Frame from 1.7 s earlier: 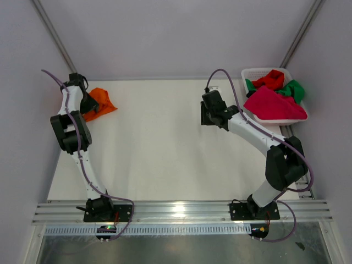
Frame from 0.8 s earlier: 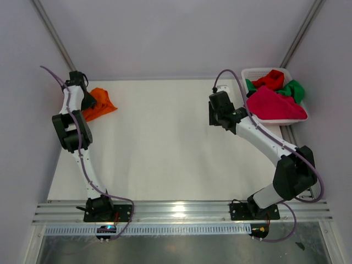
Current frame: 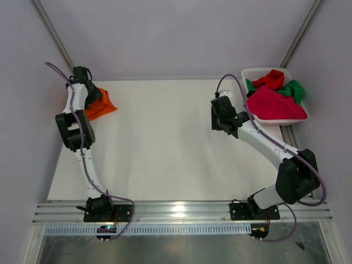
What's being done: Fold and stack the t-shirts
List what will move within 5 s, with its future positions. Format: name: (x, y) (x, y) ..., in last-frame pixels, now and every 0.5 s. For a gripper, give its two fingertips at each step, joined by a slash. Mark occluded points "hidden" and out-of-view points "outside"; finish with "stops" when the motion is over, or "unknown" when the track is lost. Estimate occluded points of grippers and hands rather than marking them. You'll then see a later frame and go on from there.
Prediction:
orange folded t-shirt: (96, 104) (96, 104) (98, 106) (102, 111) (101, 114) (93, 117) (90, 118) stops
robot's left gripper: (91, 107)/(100, 100) (91, 99)/(100, 91) (97, 104)/(105, 97) (106, 109)/(115, 103) (104, 113)/(113, 107) (95, 118)/(104, 112) (92, 118)/(101, 112) (88, 108)/(98, 101) (92, 114)/(102, 107) (137, 97)/(149, 92) (143, 109)/(155, 105)
robot's right gripper: (215, 124)/(223, 124) (216, 126)/(223, 125) (215, 124)/(223, 124) (214, 122)/(221, 122) (215, 122)/(223, 122) (217, 121)/(224, 121) (217, 121)/(225, 121) (217, 125)/(225, 125) (219, 128)/(227, 128) (233, 108)/(249, 110) (238, 99)/(252, 102)

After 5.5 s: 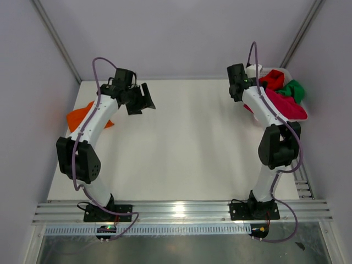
crimson t-shirt: (273, 105) (273, 105) (273, 105) (273, 105) (275, 106) (275, 106) (271, 102) (255, 93) (217, 104) (194, 136) (196, 166)
robot's left gripper: (143, 111)/(155, 107) (143, 115)/(155, 111) (144, 118)/(156, 113) (144, 118)/(156, 114) (144, 118)/(156, 114) (144, 118)/(155, 114) (143, 118)/(155, 114) (142, 115)/(154, 112) (145, 117)/(156, 113) (147, 116)/(158, 112) (145, 114)/(156, 110)
robot's right gripper: (244, 97)/(261, 102) (258, 78)/(275, 86) (249, 102)/(264, 110) (247, 103)/(262, 111) (245, 104)/(255, 109) (248, 107)/(249, 108) (254, 86)/(254, 86) (248, 72)/(249, 72) (232, 62)/(232, 62) (227, 78)/(227, 78) (226, 137)/(226, 138)

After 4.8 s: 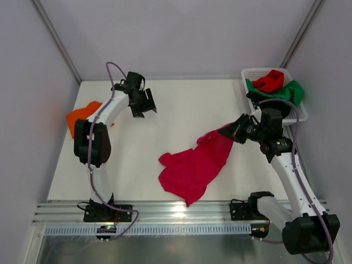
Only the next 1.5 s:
robot's left gripper: (145, 115)/(156, 111) (145, 114)/(156, 110) (133, 96)/(147, 92) (131, 95)/(145, 91)
robot's right gripper: (219, 130)/(219, 131) (230, 138)/(230, 139) (231, 126)/(241, 130) (231, 126)/(241, 129)

